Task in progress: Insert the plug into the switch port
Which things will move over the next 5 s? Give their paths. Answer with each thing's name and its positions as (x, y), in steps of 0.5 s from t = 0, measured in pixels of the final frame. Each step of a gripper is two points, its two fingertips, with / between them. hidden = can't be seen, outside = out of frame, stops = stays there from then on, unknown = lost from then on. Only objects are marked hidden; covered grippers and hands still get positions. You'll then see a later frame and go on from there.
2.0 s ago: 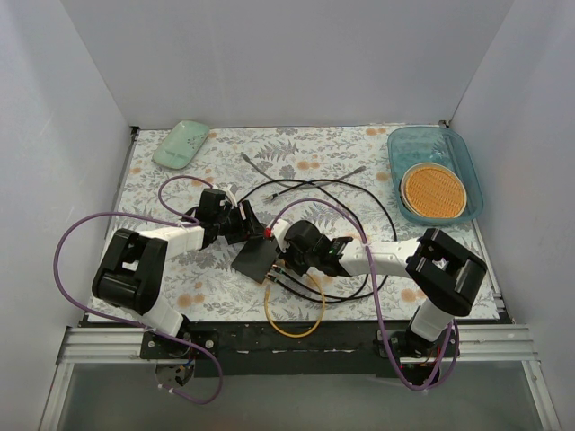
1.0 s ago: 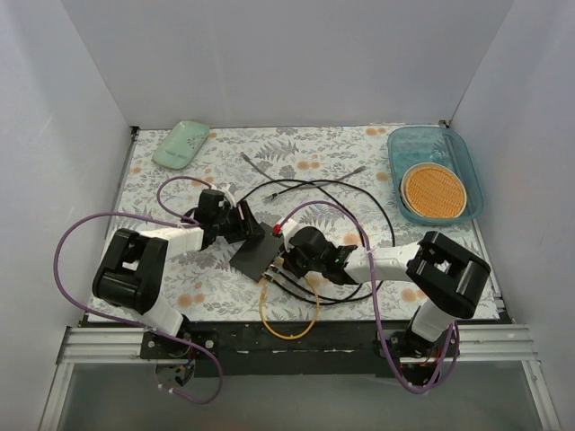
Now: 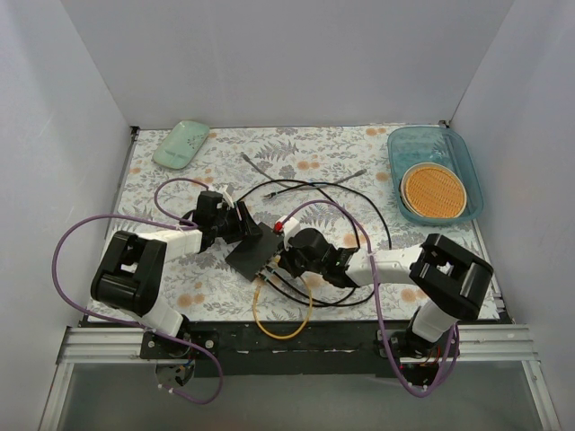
black network switch: (254, 251) (252, 252) (251, 252) (245, 249) (243, 247) (244, 246) (253, 243) (259, 244) stops
yellow network cable: (282, 304) (274, 304) (273, 304) (267, 300) (264, 297) (263, 295) (269, 293) (279, 292) stops
robot's left gripper: (250, 236)/(262, 232) (247, 237)/(257, 233) (246, 237)/(255, 233) (241, 234)/(250, 230) (239, 231)/(248, 227) (239, 230)/(249, 226) (251, 225)/(261, 221) (243, 230)/(265, 218) (234, 185)/(261, 176) (238, 167)/(261, 161) (237, 165)/(251, 161)
robot's right gripper: (280, 261)/(280, 261) (275, 264)/(275, 264) (273, 264)/(273, 264) (268, 260)/(268, 260) (265, 257)/(265, 257) (265, 257)/(265, 257) (275, 256)/(276, 255) (284, 252)/(298, 244) (304, 226)/(327, 217) (332, 221)/(356, 216) (334, 229)/(357, 224)

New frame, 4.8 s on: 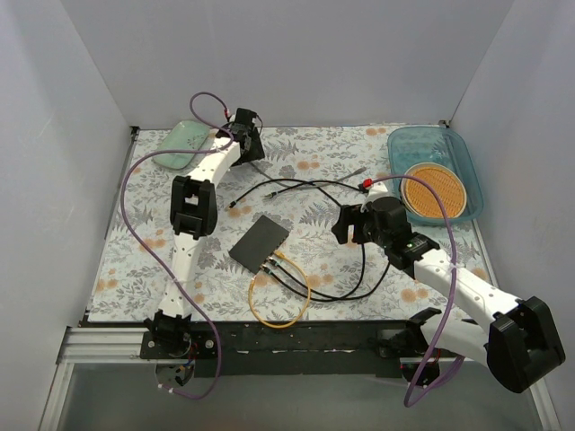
grey network cable: (302, 177) (302, 177) (284, 168) (235, 128) (268, 185) (299, 235) (306, 238) (315, 233) (326, 228) (332, 229) (335, 234)
robot's left gripper: (239, 163)/(256, 158) (243, 160)/(250, 160) (246, 162)/(249, 161) (191, 61)/(195, 59) (250, 122)/(253, 122) (280, 164)/(281, 164) (282, 165)/(283, 164) (265, 152)/(284, 148) (287, 161)/(300, 157) (299, 168)/(311, 166) (305, 166)/(308, 166)
robot's right gripper: (333, 228)/(356, 224) (335, 228)/(359, 223) (335, 232)/(358, 227) (337, 221)/(360, 213) (328, 198)/(348, 182) (298, 194)/(314, 181) (280, 185)/(281, 185) (298, 181)/(298, 181) (310, 191)/(310, 191) (314, 190)/(314, 190) (305, 197)/(320, 185)

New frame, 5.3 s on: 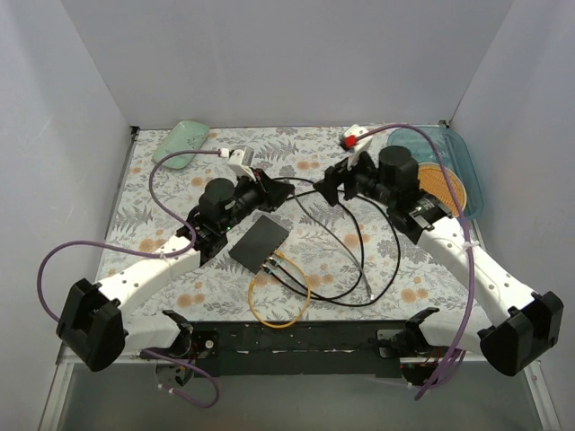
grey network cable: (336, 237) (337, 239) (338, 239) (338, 239) (345, 237) (357, 238) (356, 245) (357, 262) (357, 269) stops
robot's left gripper: (290, 184)/(293, 184) (296, 183)/(298, 186) (301, 190)/(302, 193) (300, 189)/(303, 195) (271, 162)/(294, 169) (261, 169)/(288, 173) (256, 176)/(286, 178) (238, 205)/(261, 200) (247, 225)/(265, 221) stops
robot's right gripper: (312, 185)/(333, 167) (300, 210)/(300, 192) (300, 207)/(298, 195) (298, 201)/(298, 201) (300, 192)/(300, 192) (304, 203)/(304, 203) (306, 208)/(306, 208) (292, 244)/(292, 244) (295, 254)/(295, 254) (293, 247)/(293, 247) (292, 246)/(292, 246)

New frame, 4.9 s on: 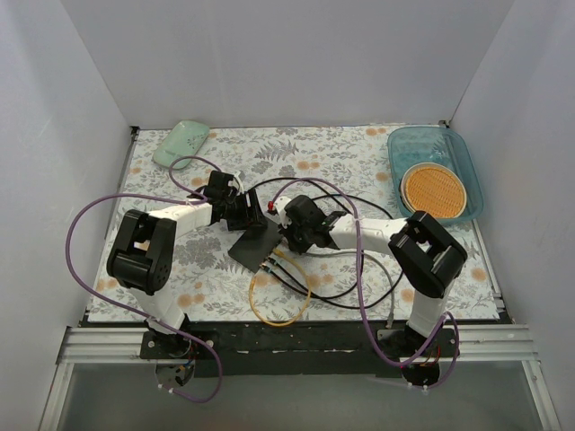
robot's left gripper: (250, 227)/(267, 222) (249, 226)/(265, 221) (249, 226)/(265, 221) (247, 226)/(265, 220) (242, 224)/(263, 217) (239, 223)/(260, 215) (241, 225)/(261, 217) stops

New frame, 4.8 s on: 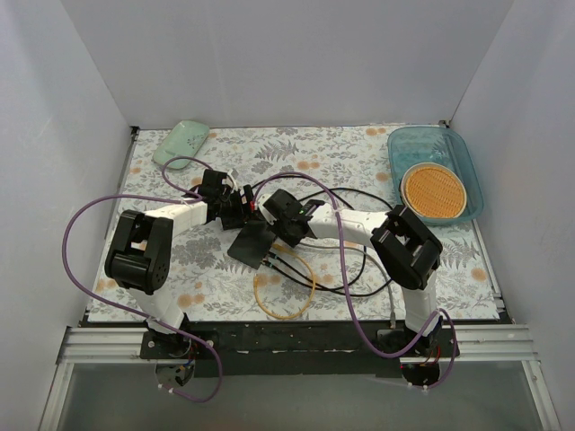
black network switch: (254, 241) (254, 241) (254, 241) (254, 240) (256, 239) (259, 239) (264, 240) (266, 241) (263, 241) stops
yellow network cable: (284, 284) (284, 284) (284, 284) (286, 282) (288, 281) (291, 281) (294, 282) (296, 283) (291, 284) (284, 285) (284, 285)
robot's left gripper: (245, 225)/(264, 218) (245, 225)/(264, 218) (246, 225)/(261, 220) (247, 225)/(261, 220) (248, 225)/(260, 221) (254, 224)/(266, 222) (260, 225)/(272, 224) (263, 226)/(275, 225) (259, 225)/(280, 222) (245, 224)/(270, 216) (238, 187)/(266, 182)
robot's right gripper: (291, 239)/(291, 239) (289, 240)/(289, 240) (289, 240)/(289, 240) (287, 237)/(287, 237) (288, 235)/(288, 235) (292, 236)/(292, 236) (296, 237)/(296, 237) (297, 238)/(297, 238) (295, 238)/(295, 238) (271, 234)/(282, 222) (277, 221)/(300, 201)

